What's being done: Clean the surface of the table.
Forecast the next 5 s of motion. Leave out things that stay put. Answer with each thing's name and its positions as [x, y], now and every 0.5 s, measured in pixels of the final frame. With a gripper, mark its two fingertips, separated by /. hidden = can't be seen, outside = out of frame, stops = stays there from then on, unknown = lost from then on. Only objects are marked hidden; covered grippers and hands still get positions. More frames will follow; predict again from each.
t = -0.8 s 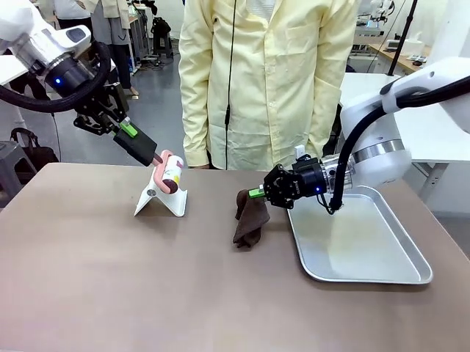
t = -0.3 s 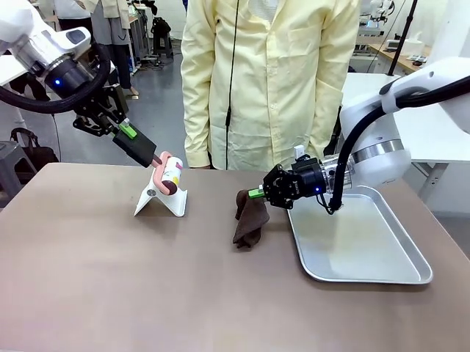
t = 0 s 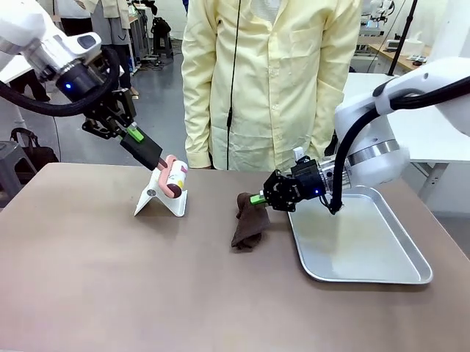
pink lint roller with black handle: [158, 164] [164, 167] [165, 164] [166, 173] [168, 180] stops
brown cloth: [250, 221] [261, 225] stops
robot's left gripper: [141, 142]/[135, 146] [151, 146]/[145, 150] [153, 144]/[147, 148] [156, 154]/[149, 158] [156, 161]/[149, 164] [158, 159]/[151, 163] [159, 161]/[152, 164] [164, 155]/[139, 168] [158, 152]/[135, 163] [149, 135]/[120, 151] [131, 121]/[106, 142]
robot's right gripper: [252, 204]/[251, 202] [266, 217]/[265, 216] [265, 220]/[264, 218] [265, 217]/[263, 215] [263, 217]/[262, 216] [263, 221]/[261, 220] [263, 220]/[261, 219] [272, 224]/[256, 210] [275, 224]/[255, 205] [274, 222]/[254, 203] [290, 199]/[275, 176]

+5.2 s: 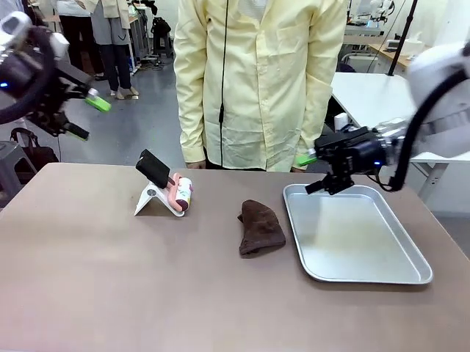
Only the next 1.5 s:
robot's left gripper: [110, 113]/[92, 139] [42, 100]/[51, 134] [48, 120]/[53, 151] [40, 119]/[48, 151]
robot's right gripper: [304, 192]/[294, 165] [359, 183]/[374, 146] [379, 179]/[398, 143] [376, 182]/[394, 145]

